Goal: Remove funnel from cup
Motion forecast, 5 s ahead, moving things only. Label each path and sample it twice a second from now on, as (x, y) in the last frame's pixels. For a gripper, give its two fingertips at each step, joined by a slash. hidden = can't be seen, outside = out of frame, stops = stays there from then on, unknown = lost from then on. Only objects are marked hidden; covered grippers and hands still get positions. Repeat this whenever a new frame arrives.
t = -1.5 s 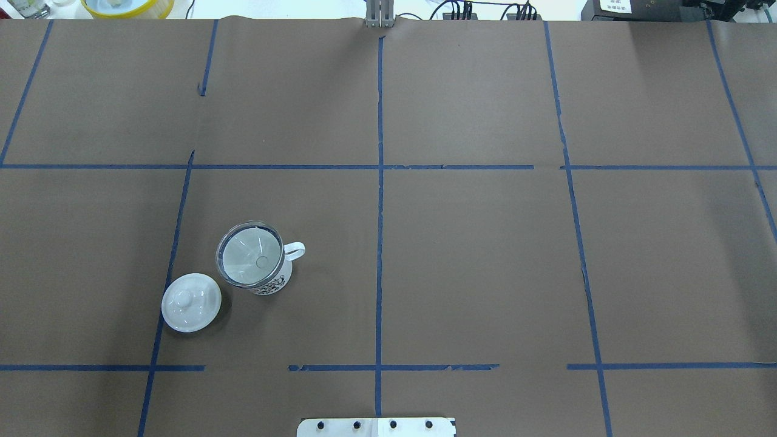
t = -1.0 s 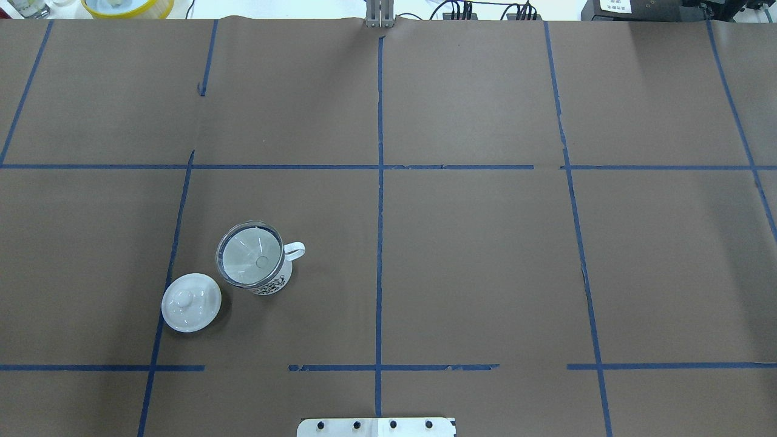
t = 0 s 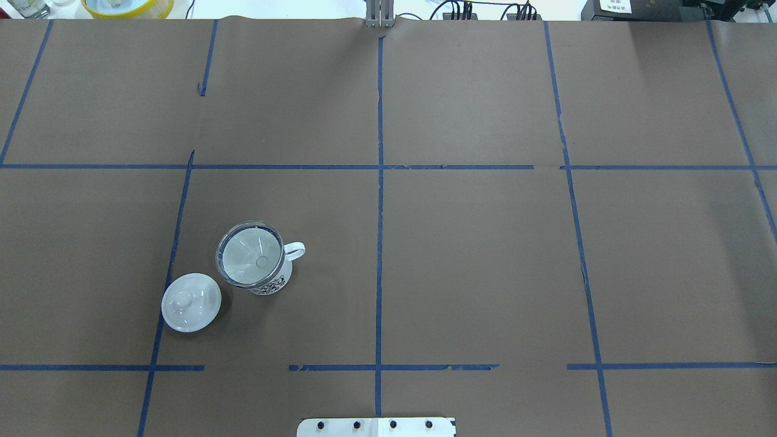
clear glass funnel: (251, 255) (251, 255) (251, 255) (251, 255) (251, 255) (251, 255) (248, 252) (243, 251) (234, 229) (230, 136) (236, 107)
robot's left gripper: outside (12, 112)/(46, 124) (167, 180)/(203, 176) (241, 203)/(289, 196) (255, 234)/(303, 229) (260, 242)/(297, 238) (277, 242)/(279, 242) (268, 242)/(270, 241) (245, 181)/(247, 180) (252, 86)/(253, 84) (234, 63)/(235, 61)

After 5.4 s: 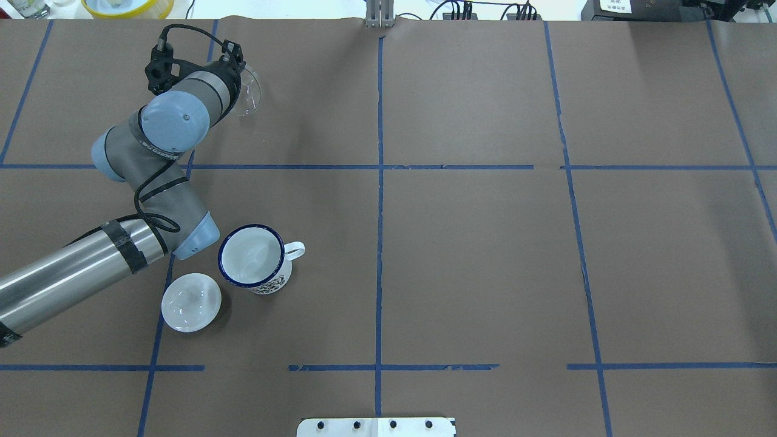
robot's left gripper: (237, 67)/(238, 65) (236, 73)/(239, 60) (231, 92)/(252, 58) (177, 136)/(216, 114) (104, 210)/(154, 199) (128, 271)/(180, 266) (158, 281)/(204, 278) (164, 290)/(207, 289) (167, 298)/(206, 297) (169, 298)/(202, 297) (174, 298)/(198, 297)

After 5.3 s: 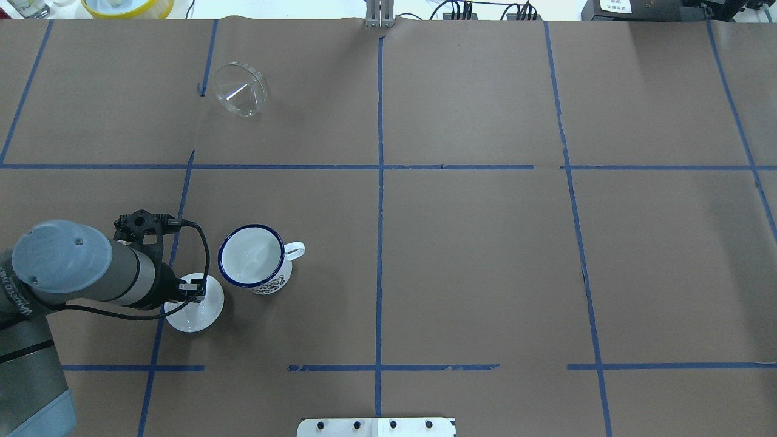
white round lid: (194, 302) (165, 295) (179, 269) (224, 251) (238, 249) (244, 250) (246, 249) (247, 248) (249, 252) (253, 259) (254, 260)
robot's left gripper: (175, 298)/(194, 298) (141, 291)/(161, 290) (153, 266)/(173, 263) (207, 244)/(228, 241) (222, 242)/(242, 239) (227, 243)/(247, 239) (230, 243)/(250, 239) (230, 244)/(250, 239) (232, 247)/(252, 243) (236, 255)/(256, 251) (235, 256)/(255, 252)

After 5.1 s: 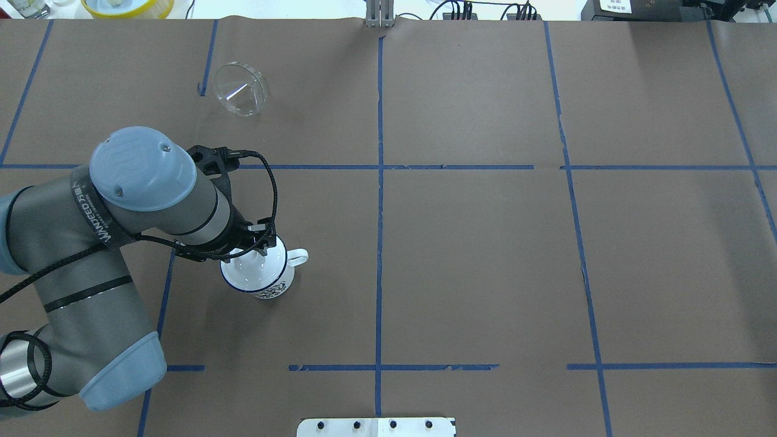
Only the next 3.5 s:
robot's left gripper: (232, 257)/(258, 252) (211, 252)/(265, 245) (97, 174)/(152, 184) outside outside outside outside outside

